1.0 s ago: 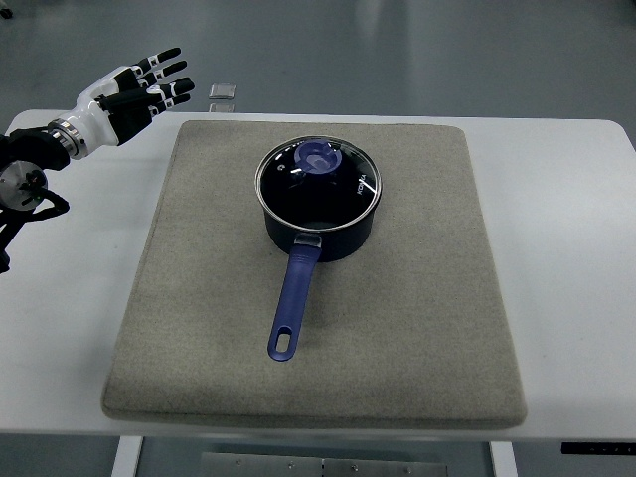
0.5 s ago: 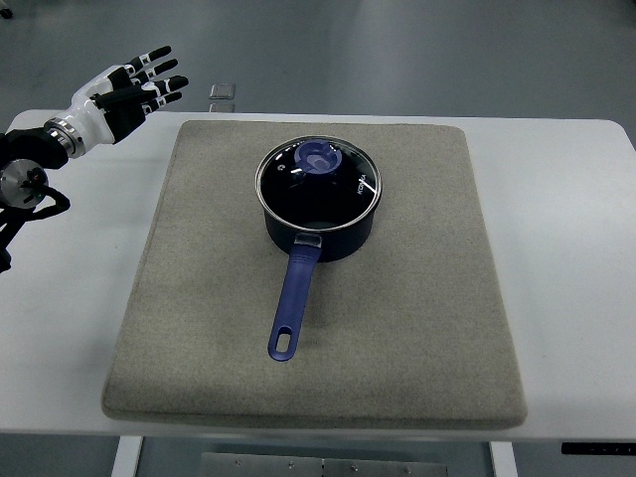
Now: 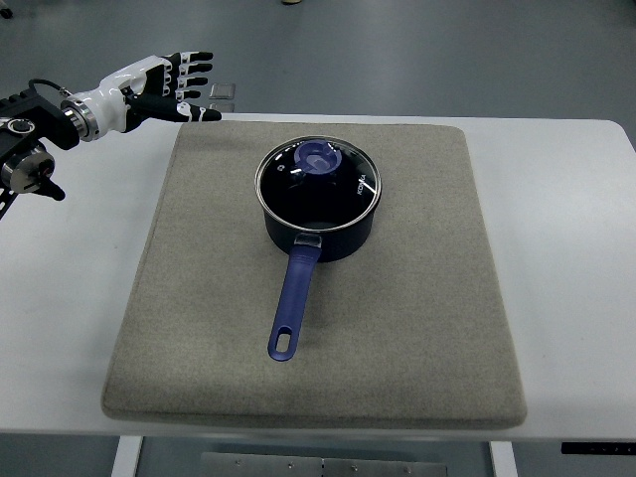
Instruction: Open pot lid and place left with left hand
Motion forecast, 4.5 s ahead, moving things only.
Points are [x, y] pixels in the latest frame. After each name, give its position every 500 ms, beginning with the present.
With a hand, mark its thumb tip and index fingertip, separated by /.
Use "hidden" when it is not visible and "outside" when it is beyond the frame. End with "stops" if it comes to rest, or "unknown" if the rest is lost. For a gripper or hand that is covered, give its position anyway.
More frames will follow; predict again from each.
glass lid with blue knob: [318, 183] [318, 183] [318, 183] [300, 172] [254, 146] [209, 119] [200, 169] [201, 187] [211, 191] [211, 191]
left robot hand: [220, 115]/[212, 56] [250, 138]/[268, 85] [281, 160]/[325, 115] [281, 164]/[335, 124] [233, 139]/[274, 100] [186, 113]/[212, 76] [180, 166]/[199, 132] [184, 183]/[203, 149] [204, 155]/[221, 85] [189, 71]/[171, 26]

